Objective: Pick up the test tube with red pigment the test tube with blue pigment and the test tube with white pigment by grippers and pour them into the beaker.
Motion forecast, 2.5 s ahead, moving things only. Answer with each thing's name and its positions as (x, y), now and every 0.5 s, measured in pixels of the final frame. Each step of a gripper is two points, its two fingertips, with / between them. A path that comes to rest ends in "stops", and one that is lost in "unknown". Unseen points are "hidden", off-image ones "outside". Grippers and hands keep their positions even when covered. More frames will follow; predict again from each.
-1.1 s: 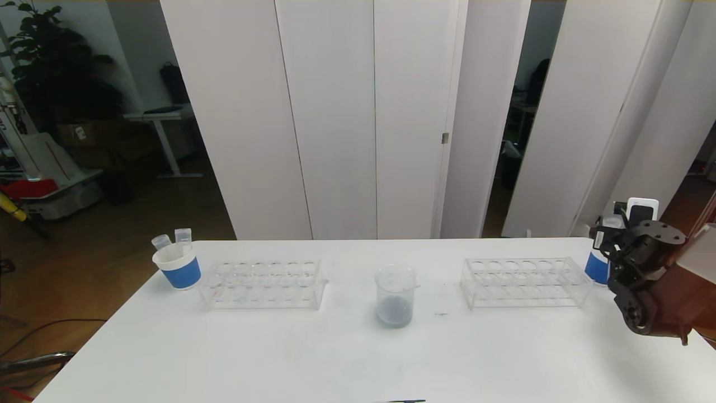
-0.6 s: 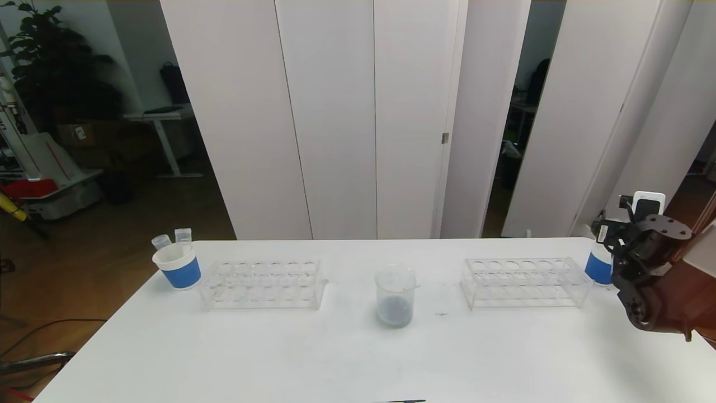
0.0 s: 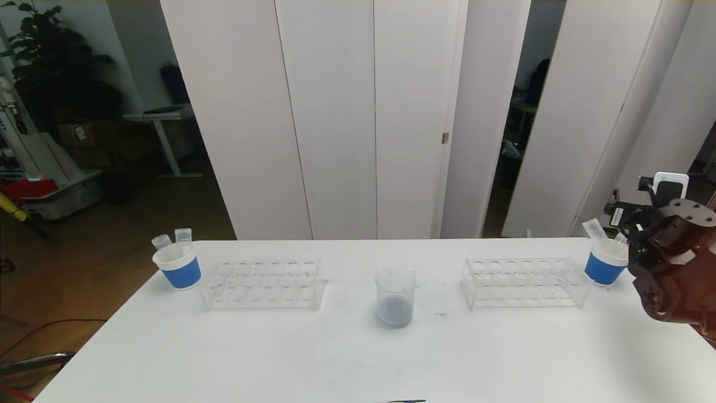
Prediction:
right gripper: (616, 191)/(657, 199) (643, 163)/(687, 170) outside outside outside outside

